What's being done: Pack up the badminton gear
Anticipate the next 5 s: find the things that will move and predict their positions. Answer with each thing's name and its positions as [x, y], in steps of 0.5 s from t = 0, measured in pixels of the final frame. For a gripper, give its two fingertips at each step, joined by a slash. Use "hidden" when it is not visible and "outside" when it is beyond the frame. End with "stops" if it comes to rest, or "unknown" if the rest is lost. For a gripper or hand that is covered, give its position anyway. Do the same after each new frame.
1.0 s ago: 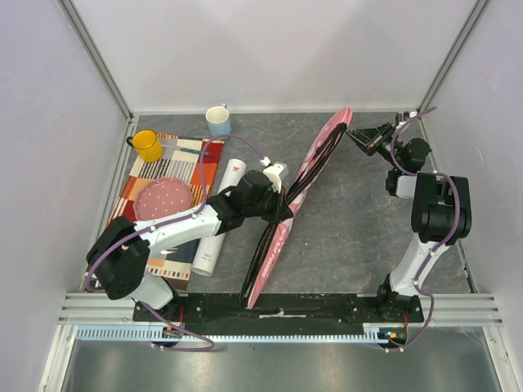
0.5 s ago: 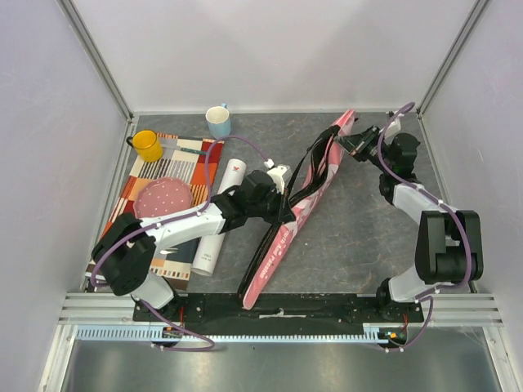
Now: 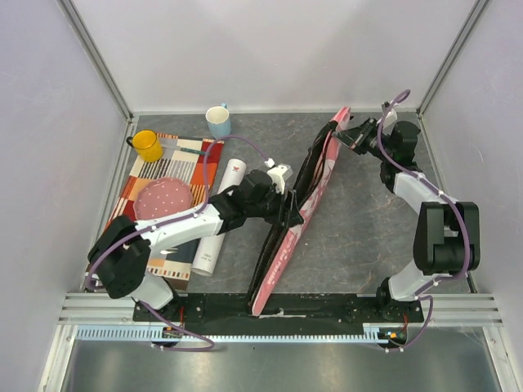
pink racket bag: [299, 204] [296, 205] [294, 206] [293, 205] [292, 206] [293, 206] [293, 201] [291, 199] [292, 197] [293, 195] [306, 177]
robot's left gripper: [290, 216]/[303, 220] [293, 154]/[311, 158] [315, 121]/[335, 123] [317, 111]/[336, 113] [325, 113]/[330, 114] [329, 112]/[329, 112] [321, 106]/[321, 106] [300, 105]/[322, 109] [280, 137]/[306, 147] [290, 188]/[304, 194] [303, 179]/[304, 179]
robot's right gripper: [334, 135]/[334, 135] [329, 133]/[329, 133] [327, 129]/[327, 129] [323, 129]/[323, 129] [322, 130]/[322, 130] [312, 146]/[312, 146] [287, 217]/[287, 217] [284, 240]/[284, 240] [284, 236]/[284, 236] stops

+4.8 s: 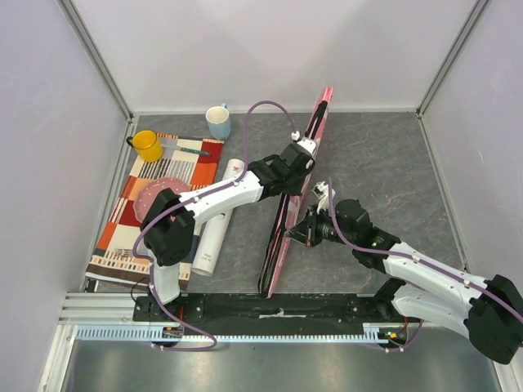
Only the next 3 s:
pink racket bag: [293, 194] [326, 147] [333, 124] [327, 145] [317, 175] [313, 186] [311, 189]
robot's left gripper: [297, 186]/[297, 186] [327, 144]/[328, 144] [332, 126]/[333, 126] [316, 152]/[317, 153] [309, 182]/[309, 182] [288, 179]/[308, 181] [229, 124]/[260, 133]
robot's right gripper: [285, 234]/[285, 234] [281, 253]/[281, 253] [294, 251]/[294, 251] [298, 241]/[315, 230] [293, 208]/[319, 200] [299, 201]/[326, 196] [337, 196]/[369, 195]

